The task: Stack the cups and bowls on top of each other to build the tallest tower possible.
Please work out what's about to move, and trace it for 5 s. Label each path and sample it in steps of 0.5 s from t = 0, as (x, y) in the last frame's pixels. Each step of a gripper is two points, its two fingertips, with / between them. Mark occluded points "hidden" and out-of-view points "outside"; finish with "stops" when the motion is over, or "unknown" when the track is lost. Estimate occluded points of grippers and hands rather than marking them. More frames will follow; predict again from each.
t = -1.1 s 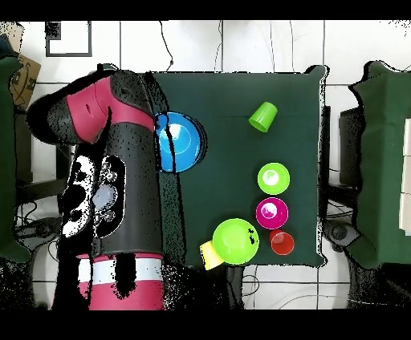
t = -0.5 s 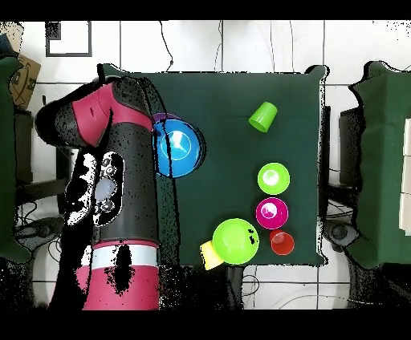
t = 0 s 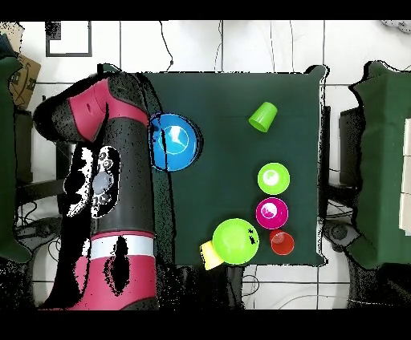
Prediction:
blue bowl: (168, 142) (166, 135) (162, 134) (162, 132) (161, 129) (163, 130) (166, 133) (166, 133) stops
gripper: (157, 128)/(157, 128) (155, 121)/(155, 121) (150, 119)/(150, 119) (149, 118)/(149, 118) (149, 115)/(149, 115) (152, 117)/(152, 117) (155, 119)/(155, 119) (156, 119)/(156, 119) (153, 117)/(153, 117) stops

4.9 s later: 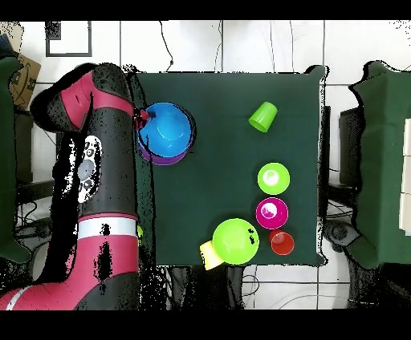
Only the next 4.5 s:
blue bowl: (164, 130) (165, 131) (161, 135) (158, 137) (159, 139) (160, 139) (162, 141) (163, 142) (165, 143) (167, 145)
gripper: (154, 114)/(154, 114) (155, 115)/(155, 115) (151, 119)/(151, 119) (148, 121)/(148, 121) (150, 123)/(150, 123) (151, 123)/(151, 123) (153, 124)/(153, 124) (156, 127)/(156, 127) (158, 128)/(158, 128) (160, 130)/(160, 130)

